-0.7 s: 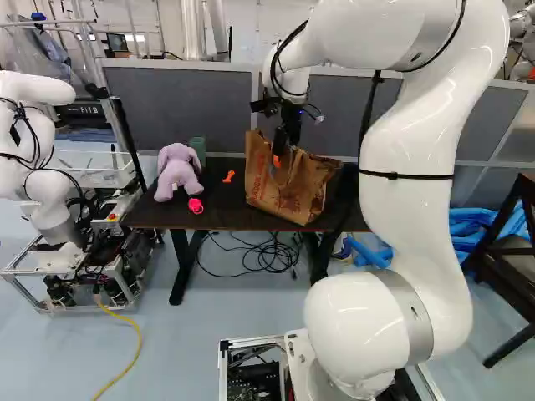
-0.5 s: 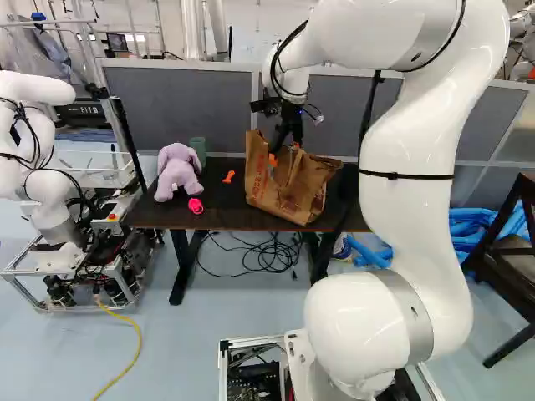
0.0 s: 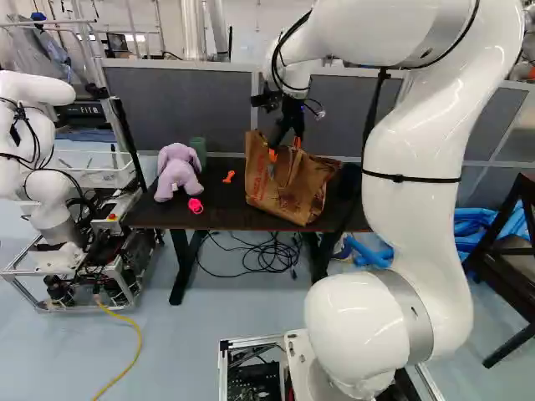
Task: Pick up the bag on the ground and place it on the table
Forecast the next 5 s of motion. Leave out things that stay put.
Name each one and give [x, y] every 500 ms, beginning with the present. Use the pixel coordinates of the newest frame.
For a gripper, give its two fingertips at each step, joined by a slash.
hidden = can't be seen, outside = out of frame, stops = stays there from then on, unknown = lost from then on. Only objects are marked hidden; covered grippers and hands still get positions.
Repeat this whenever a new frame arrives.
brown paper bag: [288, 179] [288, 179] [288, 179] [288, 179] [288, 178] [288, 176] [287, 167] [285, 159] [284, 151] [283, 144] [282, 141]
robot's right gripper: [274, 161]/[294, 150] [275, 154]/[296, 143] [278, 148]/[300, 138] [281, 141]/[304, 132] stops

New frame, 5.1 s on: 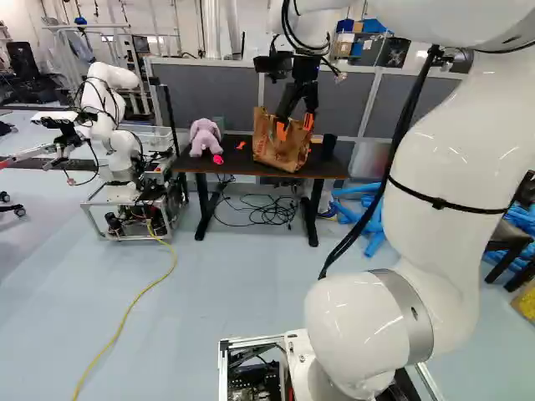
robot's right gripper: [282, 140]/[305, 130] [282, 141]/[305, 131] [280, 145]/[304, 134] [278, 151]/[303, 139] [276, 158]/[303, 145] [274, 165]/[303, 152] [273, 170]/[304, 160] [273, 174]/[306, 166] [274, 176]/[308, 171] [275, 178]/[311, 175] [276, 179]/[312, 178]

